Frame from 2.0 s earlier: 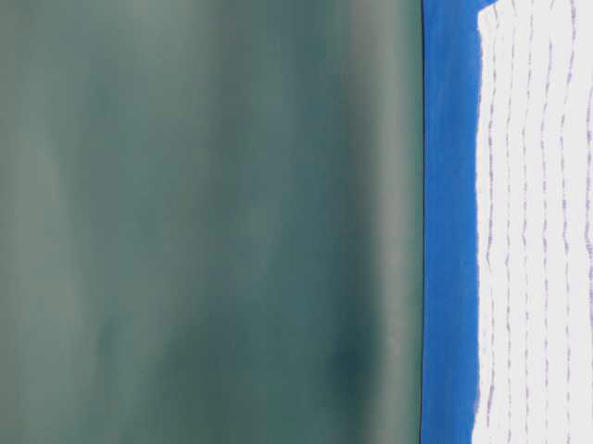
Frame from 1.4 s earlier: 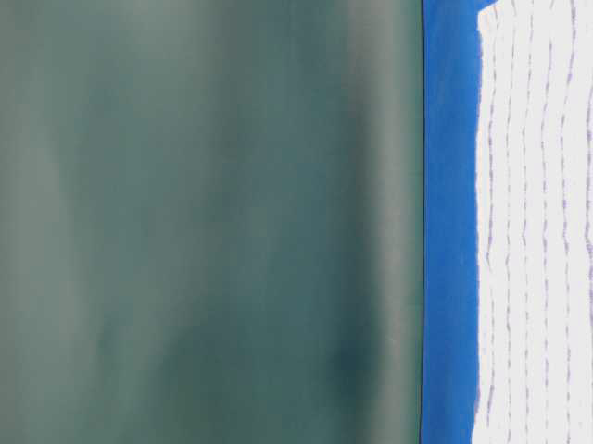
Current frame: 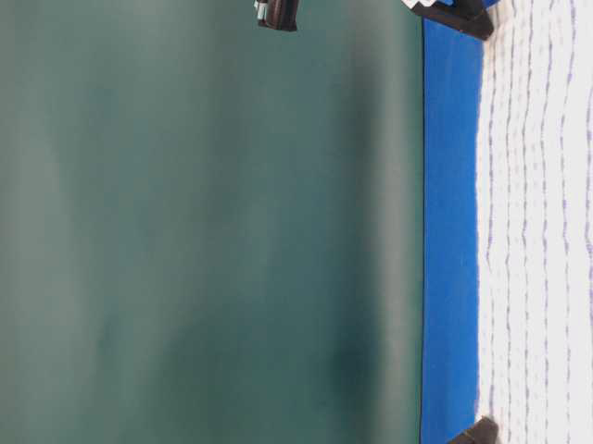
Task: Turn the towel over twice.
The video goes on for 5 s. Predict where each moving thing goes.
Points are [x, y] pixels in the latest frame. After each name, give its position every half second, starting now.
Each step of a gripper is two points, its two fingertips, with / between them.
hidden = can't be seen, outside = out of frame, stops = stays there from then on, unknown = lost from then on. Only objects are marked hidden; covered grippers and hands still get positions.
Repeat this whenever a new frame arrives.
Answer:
white towel with blue stripes: [549, 227] [549, 227] [501, 227] [350, 225] [286, 220] [328, 220] [450, 226] [534, 227] [542, 227] stops
left gripper: [485, 418]/[496, 427] [480, 423]/[489, 431] [366, 409]/[370, 416] [200, 396]/[207, 399] [148, 399]/[156, 402] [194, 400]/[202, 403] outside outside outside outside outside
right gripper: [485, 39]/[492, 31] [481, 36]/[488, 30] [376, 42]/[380, 37] [222, 39]/[227, 33] [151, 29]/[157, 24] [192, 22]/[197, 17] outside outside outside outside outside

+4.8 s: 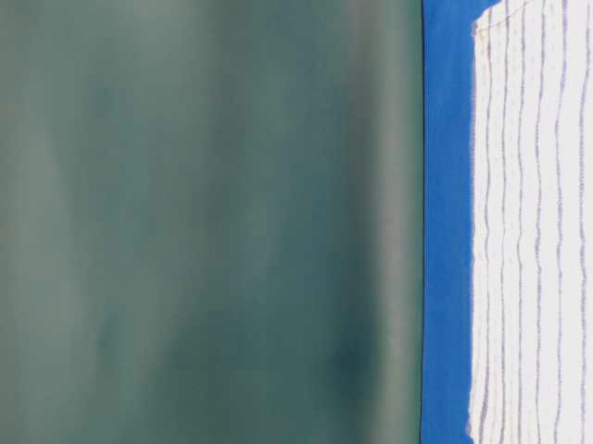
white towel with blue stripes: [545, 227] [545, 227] [545, 227] [545, 227] [545, 227] [545, 227] [545, 227] [545, 227] [484, 229] [413, 230] [343, 231]
left gripper: outside outside outside outside outside [452, 419]/[463, 427] [475, 408]/[485, 416] [474, 414]/[483, 421] [351, 403]/[359, 408] [261, 401]/[269, 405] [190, 403]/[198, 406]
right gripper: outside outside outside outside [389, 29]/[395, 21] [458, 42]/[465, 34] [479, 45]/[486, 37] [478, 44]/[484, 37] [363, 48]/[369, 40] [274, 40]/[279, 33] [199, 28]/[205, 22]

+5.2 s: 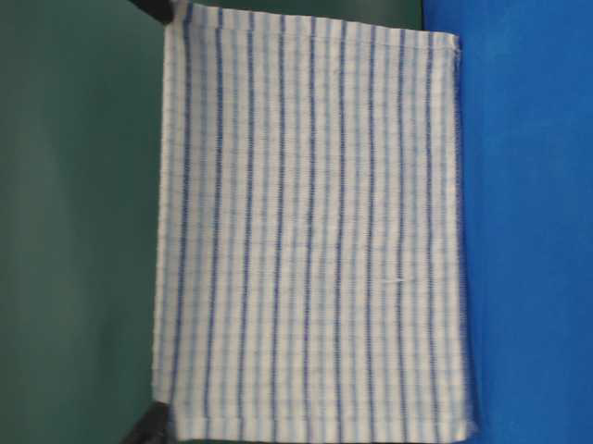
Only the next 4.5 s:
white towel with blue stripes: [313, 231] [389, 227] [528, 227] [548, 227] stops
left gripper: [158, 403]/[167, 407] [276, 442]/[284, 442] outside outside outside outside outside outside outside outside

